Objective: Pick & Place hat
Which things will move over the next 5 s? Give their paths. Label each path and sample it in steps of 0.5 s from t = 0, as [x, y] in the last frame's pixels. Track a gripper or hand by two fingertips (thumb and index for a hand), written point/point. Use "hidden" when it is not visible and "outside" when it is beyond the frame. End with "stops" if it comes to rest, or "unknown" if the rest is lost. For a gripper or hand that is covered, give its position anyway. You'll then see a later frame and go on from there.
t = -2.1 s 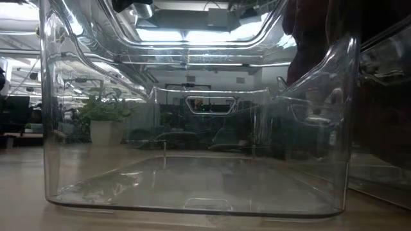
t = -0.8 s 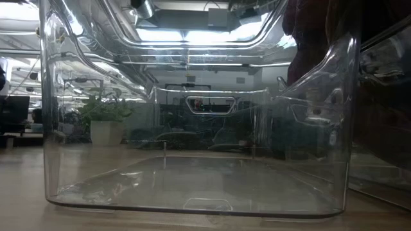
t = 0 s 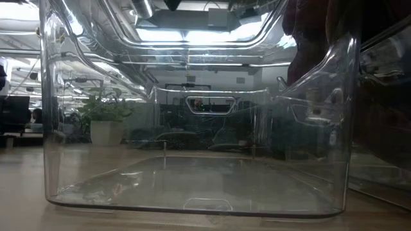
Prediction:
dark green hat: [254, 132] [254, 132] [254, 132] [254, 132] [257, 132] [260, 132] [257, 132] [255, 133] [253, 135] [251, 137] [249, 139]
left gripper: [146, 0]/[173, 10] [140, 11]/[160, 12] [139, 18]/[158, 16] [140, 23]/[162, 20] [144, 27]/[167, 22] [148, 30]/[173, 24] stops
right gripper: outside [239, 21]/[254, 37] [257, 43]/[270, 57] [280, 76]/[291, 86] [275, 94]/[286, 101] [270, 112]/[281, 116] [267, 110]/[278, 114] [264, 108]/[275, 112] outside outside outside

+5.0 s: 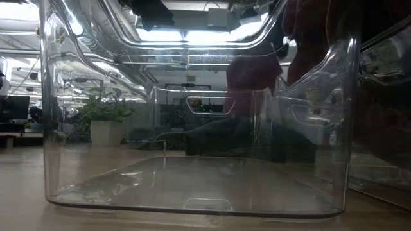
left gripper: [148, 30]/[173, 24] [148, 30]/[173, 24] [147, 30]/[173, 24] [142, 20]/[165, 20] [137, 8]/[157, 16] outside outside outside outside outside outside
human hand: [227, 114]/[243, 120] [220, 75]/[238, 79] [215, 39]/[233, 39] outside outside outside outside outside outside outside outside

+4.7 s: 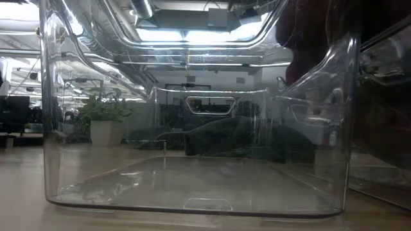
left gripper: outside outside outside outside outside outside [173, 23]/[195, 22] [162, 47]/[181, 53] [158, 82]/[176, 87] [162, 103]/[180, 107] [161, 115]/[179, 117]

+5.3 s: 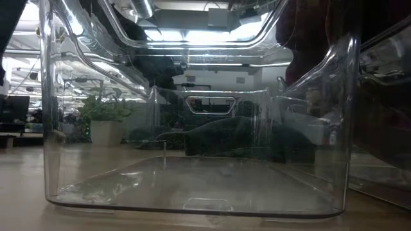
dark green hat: [169, 138] [169, 138] [169, 138] [169, 138] [169, 138] [169, 138] [169, 138] [169, 136] [169, 130] [171, 111] [178, 96]
left gripper: [161, 119]/[179, 121] [161, 125]/[177, 126] [162, 131]/[175, 131] [164, 133]/[174, 133] [165, 133]/[172, 133] [166, 133]/[171, 133] [166, 133]/[171, 133] [168, 127]/[172, 127] [170, 115]/[174, 115] [175, 83]/[180, 81] [180, 65]/[186, 64]
right gripper: outside outside outside outside outside outside outside outside outside [254, 28]/[265, 39] [233, 41]/[249, 51]

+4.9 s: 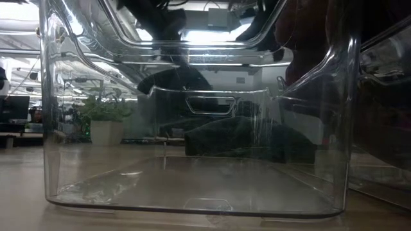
dark green hat: [177, 98] [183, 84] [183, 70] [183, 64] [189, 57] [202, 47] [196, 32] [191, 17] [177, 5] [160, 3] [167, 22]
left gripper: [180, 67]/[185, 65] [182, 51]/[187, 49] [181, 31]/[186, 28] [179, 26]/[184, 23] [180, 24]/[185, 22] [179, 24]/[184, 21] outside outside outside outside outside
right gripper: [236, 40]/[252, 49] [222, 47]/[238, 59] [214, 52]/[227, 65] [213, 50]/[223, 62] [215, 45]/[222, 54] [217, 34]/[222, 40] outside outside outside outside outside

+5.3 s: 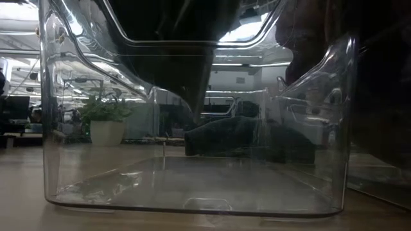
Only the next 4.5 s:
dark green hat: [175, 37] [156, 16] [204, 58] [186, 58] [168, 58] [135, 62] [139, 82] [161, 83] [168, 87] [168, 87]
right gripper: outside outside outside outside [222, 8]/[226, 8] [205, 10]/[209, 10] [209, 13]/[213, 13] outside [232, 21]/[259, 13] [244, 18]/[270, 26]

